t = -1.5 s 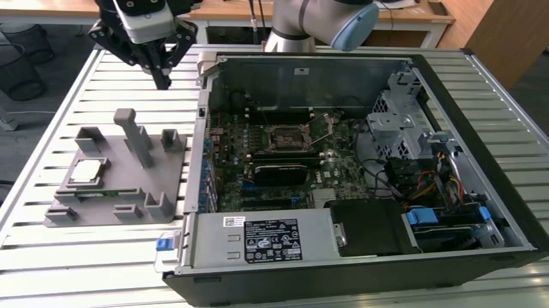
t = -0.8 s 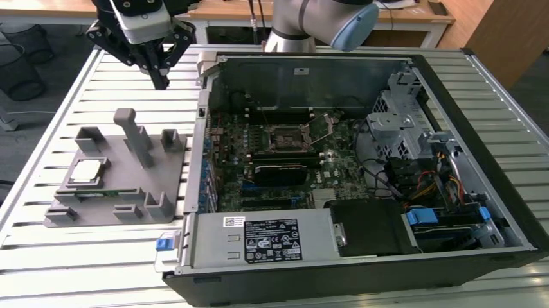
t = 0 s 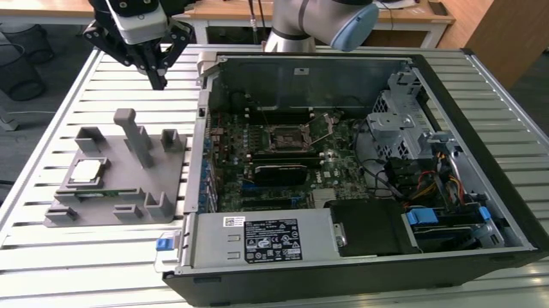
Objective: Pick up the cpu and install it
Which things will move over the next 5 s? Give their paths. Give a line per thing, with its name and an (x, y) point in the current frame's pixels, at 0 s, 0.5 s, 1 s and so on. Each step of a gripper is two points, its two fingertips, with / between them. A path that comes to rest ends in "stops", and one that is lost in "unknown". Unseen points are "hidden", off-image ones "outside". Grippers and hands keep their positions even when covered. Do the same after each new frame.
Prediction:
gripper: (163, 91)/(163, 91) (162, 91)/(161, 91) (159, 91)/(158, 91) (156, 91)/(155, 91) (153, 91)/(153, 91) (151, 91)/(151, 91) (149, 92)/(148, 92) (146, 92)/(146, 92) (143, 92)/(143, 92) (140, 92)/(139, 92) (135, 93)/(135, 93)

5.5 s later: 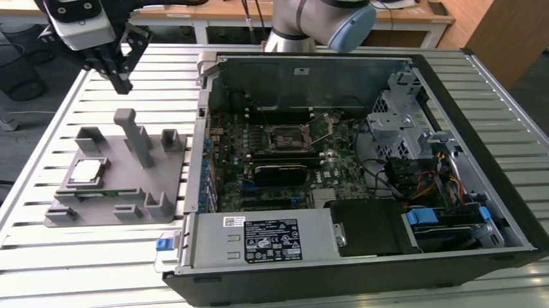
gripper: (128, 95)/(128, 95) (120, 95)/(119, 95) (116, 96)/(115, 96) (114, 96)/(114, 96) (113, 96)/(112, 96) (111, 96)/(110, 96) (109, 96)/(108, 96) (107, 96)/(107, 96) (106, 96)/(105, 96) stops

